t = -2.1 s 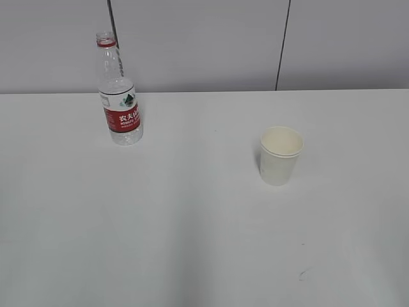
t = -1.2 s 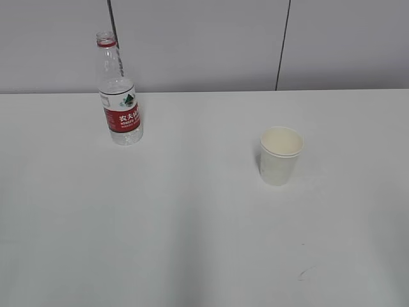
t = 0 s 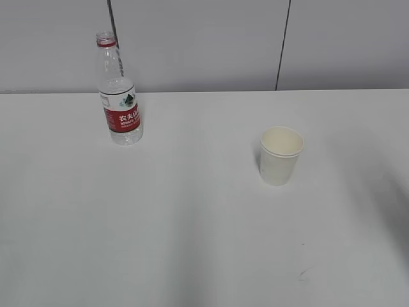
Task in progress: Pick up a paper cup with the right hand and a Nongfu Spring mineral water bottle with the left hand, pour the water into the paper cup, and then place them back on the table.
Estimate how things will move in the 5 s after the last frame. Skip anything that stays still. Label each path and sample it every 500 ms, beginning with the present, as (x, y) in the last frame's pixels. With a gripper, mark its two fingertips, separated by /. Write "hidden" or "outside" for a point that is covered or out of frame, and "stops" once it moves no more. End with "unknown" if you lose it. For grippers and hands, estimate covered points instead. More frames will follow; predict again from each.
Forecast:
robot's right gripper: outside (394, 130)/outside (340, 173)/(374, 156) (314, 185)/(343, 170) (301, 185)/(328, 172) (291, 176)/(319, 163) (282, 178)/(307, 166) (274, 173)/(298, 161) (265, 171)/(286, 159) (261, 164)/(282, 152) (262, 160)/(279, 150)

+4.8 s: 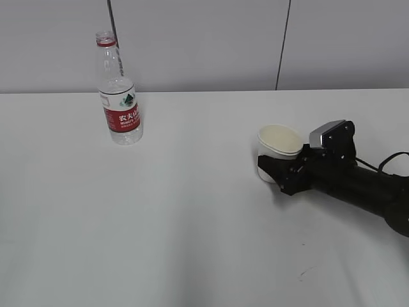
white paper cup: (279, 154) (275, 154) (274, 153) (262, 138) (226, 129) (220, 128) (220, 128) (220, 128) (220, 128) (220, 129) (211, 133)
robot's left gripper: outside outside outside outside (42, 105)/(76, 108) (93, 102)/(124, 108) (107, 100)/(136, 104) (116, 101)/(143, 104) (121, 100)/(142, 103) (125, 101)/(142, 104) (123, 96)/(139, 103)
robot's right gripper: (262, 161)/(280, 151) (260, 162)/(276, 150) (258, 161)/(274, 149) (247, 146)/(262, 134) (209, 136)/(225, 123) (207, 136)/(224, 124) (207, 136)/(224, 125) (208, 137)/(224, 125) (208, 137)/(224, 125) (208, 137)/(224, 126) (206, 140)/(222, 128)

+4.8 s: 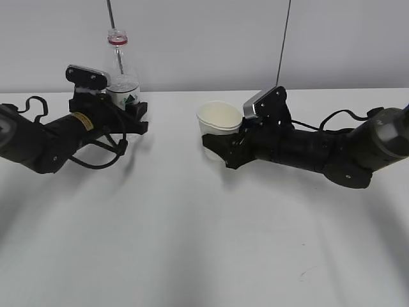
clear water bottle with red label: (123, 93) (117, 80) (123, 74) (128, 79) (129, 85) (130, 88) (130, 85) (129, 77) (129, 73) stops
white paper cup: (219, 130) (199, 136) (181, 134) (174, 137) (172, 139) (172, 140) (173, 139) (174, 137) stops
robot's left gripper: (127, 99)/(144, 104) (116, 85)/(131, 94) (133, 70)/(145, 84) (136, 75)/(145, 93) (136, 76)/(143, 96) (138, 76)/(144, 96) (138, 71)/(143, 92) (135, 60)/(141, 81) (137, 55)/(141, 76) stops
robot's right gripper: (207, 140)/(223, 127) (192, 147)/(207, 133) (167, 139)/(182, 123) (161, 149)/(175, 133) (161, 149)/(174, 132) (162, 151)/(175, 134) (164, 152)/(178, 135) (164, 146)/(178, 129) stops

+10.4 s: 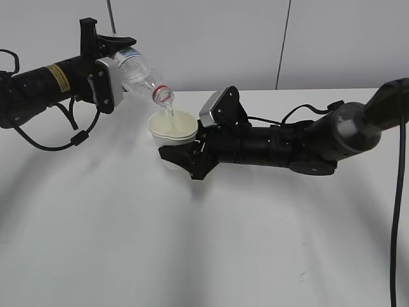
clear water bottle with red label: (128, 66) (127, 65) (128, 66) (118, 57) (111, 54) (111, 54) (111, 54) (111, 54) (111, 54) (110, 55) (111, 69)
white paper cup: (173, 139) (174, 138) (177, 132) (198, 121) (240, 107) (266, 109) (265, 117) stops
robot's left gripper: (134, 45)/(137, 65) (133, 45)/(137, 66) (131, 51)/(139, 72) (121, 56)/(136, 67) (119, 61)/(134, 67) (119, 61)/(134, 68) (119, 61)/(134, 68) (119, 61)/(134, 68) (119, 61)/(134, 68) (119, 61)/(134, 68) (118, 77)/(133, 81)
robot's right gripper: (164, 150)/(177, 132) (164, 149)/(178, 131) (166, 141)/(181, 126) (181, 129)/(198, 116) (235, 110)/(252, 101) (254, 120)/(271, 112) (251, 124)/(269, 115) (251, 125)/(271, 115) (256, 135)/(277, 126) (267, 132)/(288, 124) (288, 97)/(314, 85)

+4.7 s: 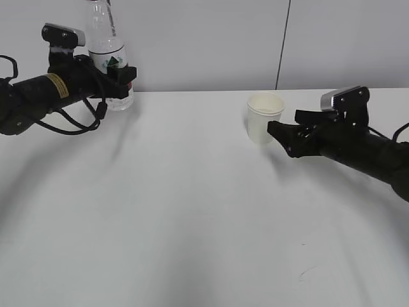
clear water bottle with red label: (109, 56) (112, 77) (117, 88) stops
robot's left gripper: (118, 64)/(133, 70) (121, 88)/(135, 92) (125, 97)/(141, 102) (118, 95)/(140, 101) (110, 103)/(134, 108) (87, 104)/(113, 110) (61, 104)/(94, 113) (39, 172)/(73, 182) outside/(7, 186) outside outside
robot's right gripper: (273, 126)/(296, 117) (293, 80)/(321, 68) (291, 92)/(317, 78) (290, 96)/(315, 83) (290, 97)/(315, 83) (290, 99)/(316, 85) (303, 124)/(334, 109) (308, 167)/(339, 150) (327, 158)/(361, 141) outside outside

